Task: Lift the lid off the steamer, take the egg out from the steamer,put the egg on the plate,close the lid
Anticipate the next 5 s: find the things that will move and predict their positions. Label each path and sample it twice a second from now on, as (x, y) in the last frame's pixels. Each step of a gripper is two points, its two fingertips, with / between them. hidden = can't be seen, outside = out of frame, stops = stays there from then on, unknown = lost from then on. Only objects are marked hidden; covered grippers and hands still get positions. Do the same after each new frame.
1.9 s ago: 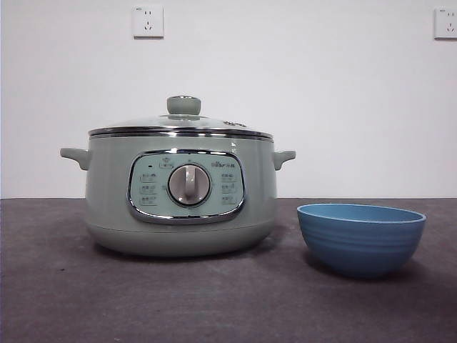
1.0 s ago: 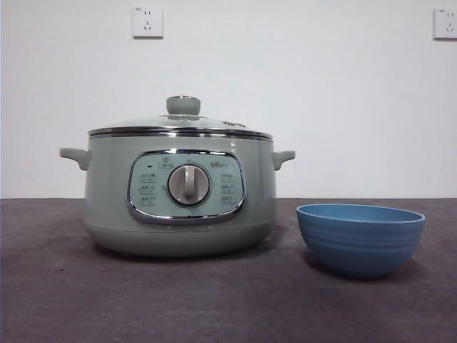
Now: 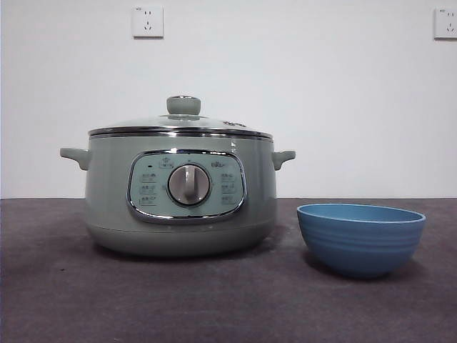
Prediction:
glass lid with green knob: (181, 121) (181, 121) (181, 121) (181, 121) (181, 121) (180, 117) (141, 55) hidden hidden hidden hidden
left gripper: outside outside outside (162, 90)/(209, 81) (167, 110)/(207, 106) (168, 100)/(198, 99) outside outside outside outside outside
right gripper: outside outside outside outside outside outside (371, 0)/(418, 11) (284, 7)/(335, 47) (182, 62)/(238, 98) (155, 142)/(213, 159) (153, 179)/(205, 188)

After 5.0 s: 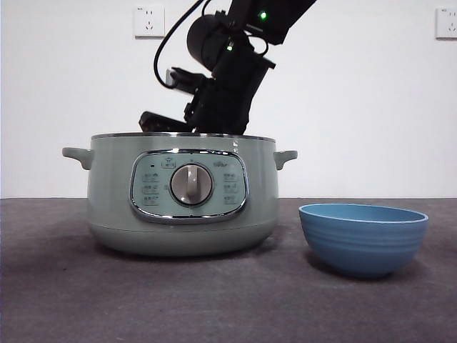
glass lid with green knob: hidden hidden hidden hidden hidden (41, 0) (48, 0) (79, 3) (134, 53) (172, 100) (180, 118)
brown egg: hidden hidden (209, 123) (300, 90) (358, 121) (358, 217) hidden hidden hidden hidden hidden
left gripper: outside outside outside outside outside outside outside outside outside (160, 80)/(192, 78) (170, 99)/(200, 98)
right gripper: (153, 180)/(205, 189) (161, 183)/(190, 187) (190, 122)/(223, 127) (278, 95)/(317, 97) (333, 130)/(376, 129) (333, 224)/(372, 226) (335, 245)/(373, 249) (328, 153)/(373, 160) outside outside outside

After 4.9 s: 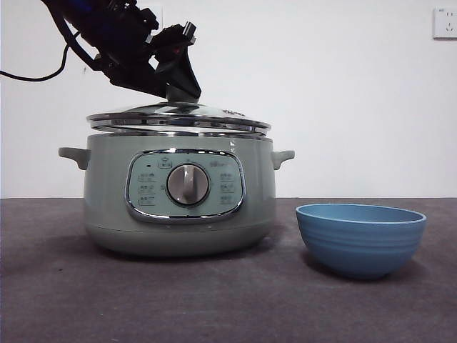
left gripper: (169, 96)/(199, 96) (173, 109)/(203, 108) (168, 110)/(202, 108) (97, 4)/(143, 0) outside outside outside outside outside outside outside

